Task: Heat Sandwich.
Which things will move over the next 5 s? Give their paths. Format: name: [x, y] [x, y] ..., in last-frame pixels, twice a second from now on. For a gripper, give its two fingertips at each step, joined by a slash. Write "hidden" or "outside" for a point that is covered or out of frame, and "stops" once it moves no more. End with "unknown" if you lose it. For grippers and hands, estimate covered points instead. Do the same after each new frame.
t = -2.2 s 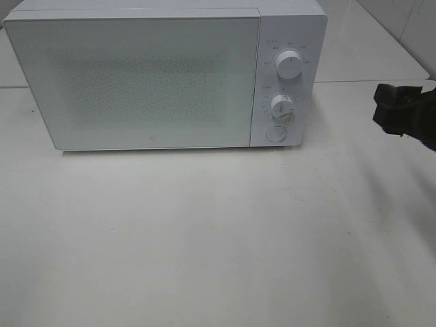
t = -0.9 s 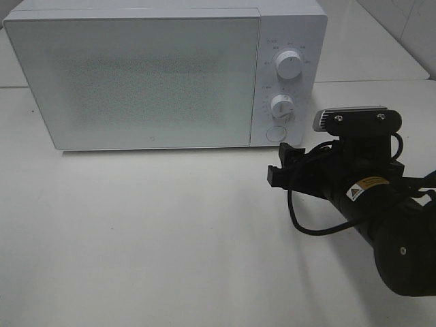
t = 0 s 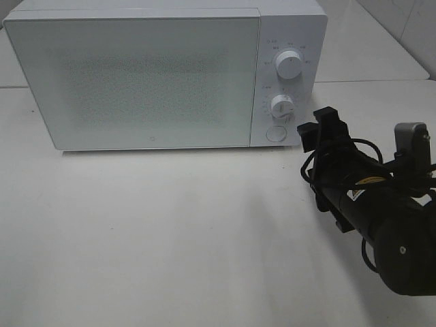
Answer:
white microwave door: [141, 82] [141, 82] [141, 82] [141, 82] [141, 82] [141, 82] [141, 82] [141, 82] [139, 89] [119, 119] [81, 152]
right gripper: [299, 127]/[301, 131] [314, 151]/[314, 157] [301, 163]/[302, 169] [294, 135]/[294, 140] [282, 136]/[283, 140] [275, 130]/[275, 135] [273, 134]/[273, 138] [272, 129]/[272, 134] stops

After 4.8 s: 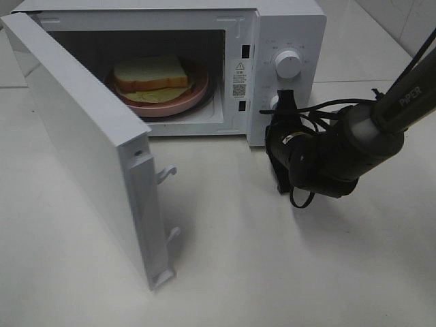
white microwave door: [94, 144] [63, 162] stops
right gripper: [270, 129]/[270, 134] [270, 127]/[270, 131] [266, 134]/[267, 139] [263, 142]/[265, 146] [266, 155]/[269, 159] [274, 168]/[277, 172] [282, 180]/[285, 184] [286, 190]/[291, 193] [289, 200]/[293, 203] [278, 196]/[282, 199] [248, 167]/[252, 170]

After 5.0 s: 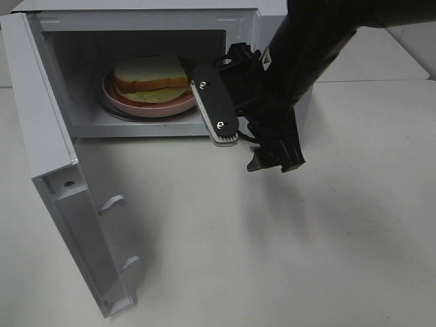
pink plate: [155, 88] [155, 88] [155, 88] [155, 88] [155, 88] [160, 86] [166, 85] [163, 87] [160, 91] [158, 99] [172, 121]
sandwich: [152, 79] [152, 79] [152, 79] [152, 79] [152, 79] [157, 77] [165, 76] [166, 79] [166, 83] [163, 89] [177, 110]
right gripper: [248, 167]/[252, 170] [217, 144]/[224, 153] [187, 122]/[195, 137] [171, 106]/[180, 130] [168, 101]/[176, 131] [169, 104]/[175, 126] [171, 111]/[173, 118] [171, 113]/[173, 120] [175, 116]/[178, 124] [183, 121]/[186, 129] [200, 140]/[204, 148]

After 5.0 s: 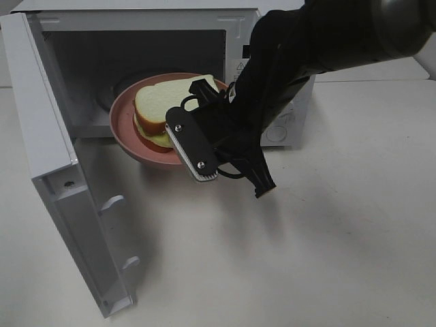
pink plate: [172, 121] [202, 142] [253, 160] [315, 166] [371, 167] [406, 173] [419, 177] [424, 179] [424, 185] [418, 196] [417, 198]
sandwich: [177, 110] [204, 132] [251, 149] [314, 155] [374, 154] [414, 162] hidden hidden hidden hidden [426, 195]
right gripper: [200, 140]/[204, 148] [236, 160]/[239, 168] [296, 182]/[299, 190] [355, 192]/[357, 201] [384, 194]/[386, 203] [397, 196]/[399, 205] [405, 196]/[407, 205] [411, 195]/[413, 203] [409, 196]/[409, 204] [405, 206]/[402, 214] [403, 208]/[396, 217]

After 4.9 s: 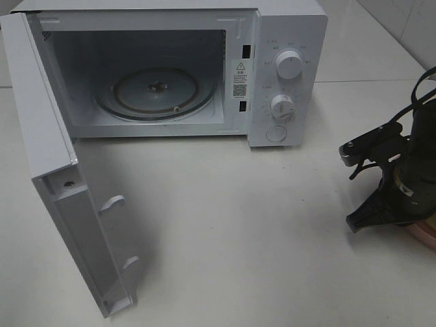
right gripper: [401, 209]/[398, 217] [411, 203]/[389, 219] [403, 187]/[378, 206] [424, 190]/[405, 202] outside outside outside outside outside outside outside

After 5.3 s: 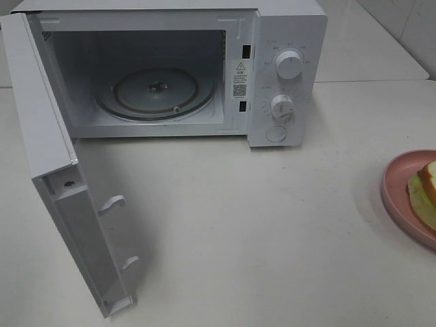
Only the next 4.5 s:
white microwave door: [63, 162] [63, 162] [63, 162] [63, 162] [63, 162] [63, 162] [75, 152] [106, 125] [138, 99] [140, 88]
left gripper: outside outside outside outside outside outside [31, 105]/[35, 144] [85, 98]/[95, 134] [139, 91]/[155, 125] [172, 69]/[197, 95]

